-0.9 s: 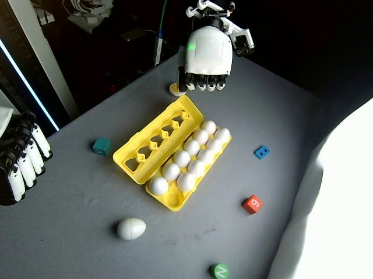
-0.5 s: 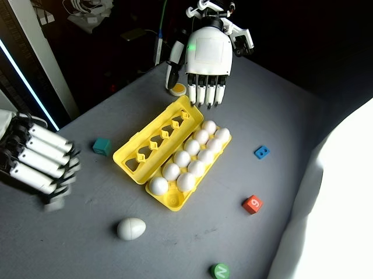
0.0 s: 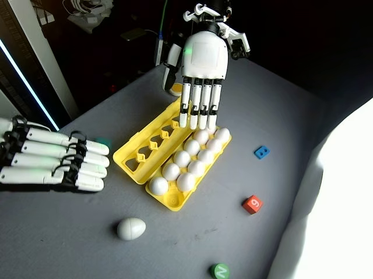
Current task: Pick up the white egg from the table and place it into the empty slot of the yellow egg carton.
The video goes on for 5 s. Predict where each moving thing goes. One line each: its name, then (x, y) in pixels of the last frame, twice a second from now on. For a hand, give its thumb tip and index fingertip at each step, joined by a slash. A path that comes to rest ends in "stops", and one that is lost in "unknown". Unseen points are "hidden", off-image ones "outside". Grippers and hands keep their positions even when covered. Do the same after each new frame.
white egg: (131, 229) (131, 229) hidden (131, 229) (131, 229) (131, 229) (132, 229) (130, 230) (134, 230) (151, 217) (173, 201)
left robot hand: (68, 141)/(108, 151) (86, 149)/(143, 190) (110, 159)/(164, 203) (120, 188)/(163, 221) (123, 204)/(158, 230) (122, 212)/(157, 238) (124, 216)/(159, 239) (126, 221)/(153, 238) (130, 222)/(153, 238) (145, 209)/(171, 224) (164, 191)/(192, 206)
right robot hand: (165, 90)/(182, 127) (174, 91)/(188, 112) (166, 89)/(184, 123) (165, 89)/(184, 127) stops

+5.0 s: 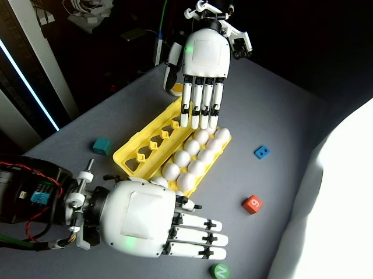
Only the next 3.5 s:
left robot hand: (163, 192)/(192, 208) (173, 176)/(197, 184) (173, 176)/(196, 186) (177, 164)/(205, 185) (155, 179)/(187, 206) (114, 180)/(146, 228) (71, 201)/(58, 226) (62, 206)/(55, 228)
right robot hand: (166, 90)/(184, 127) (166, 90)/(184, 127) (166, 90)/(184, 127) (167, 91)/(184, 127) (166, 90)/(183, 127) (166, 91)/(184, 127) (182, 93)/(192, 93) (184, 93)/(192, 93)

